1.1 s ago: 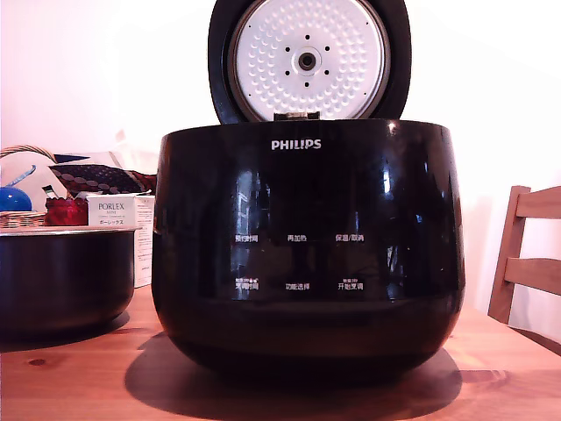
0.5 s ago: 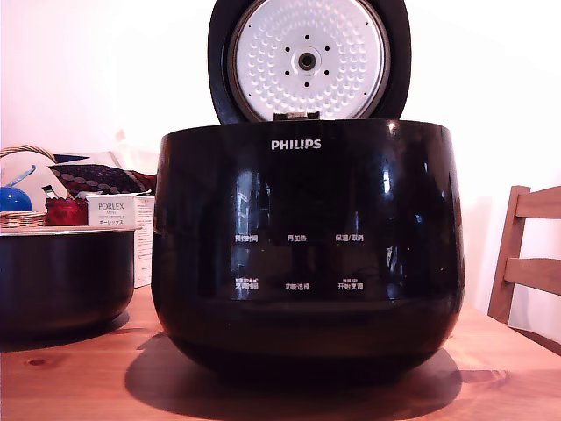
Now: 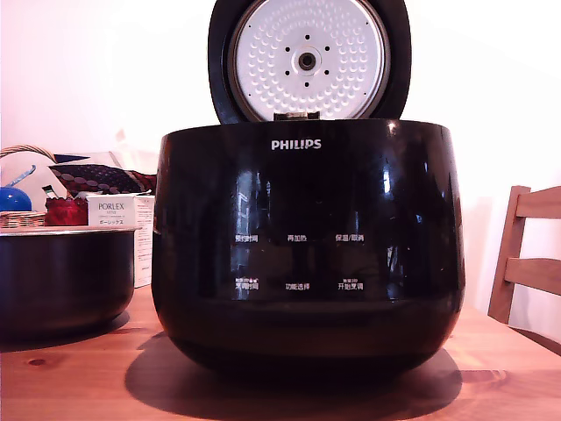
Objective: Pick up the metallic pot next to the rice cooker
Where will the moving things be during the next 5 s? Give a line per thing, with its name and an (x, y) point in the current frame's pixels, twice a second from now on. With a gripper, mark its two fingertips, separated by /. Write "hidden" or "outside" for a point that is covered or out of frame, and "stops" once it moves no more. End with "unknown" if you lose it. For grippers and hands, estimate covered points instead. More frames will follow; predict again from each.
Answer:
robot gripper: outside outside outside outside (2, 237)/(0, 224) (0, 265)/(4, 247) outside outside outside outside (15, 267)/(26, 256)

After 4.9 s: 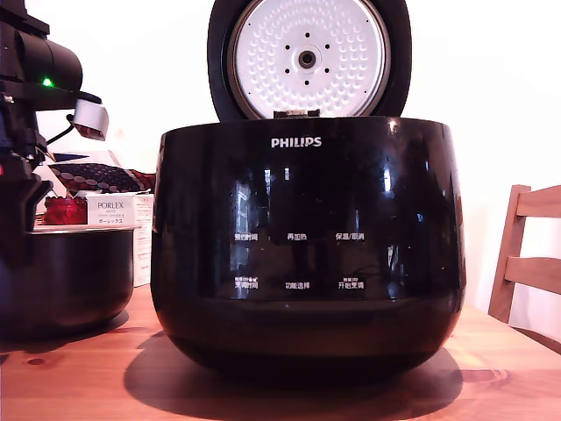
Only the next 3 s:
dark metal pot: (48, 282) (41, 281) (31, 268) (20, 232) (17, 184) (52, 129) (87, 74)
robot gripper: (14, 268)/(26, 256) (20, 263)/(27, 257) (9, 248)/(13, 243) outside outside outside outside

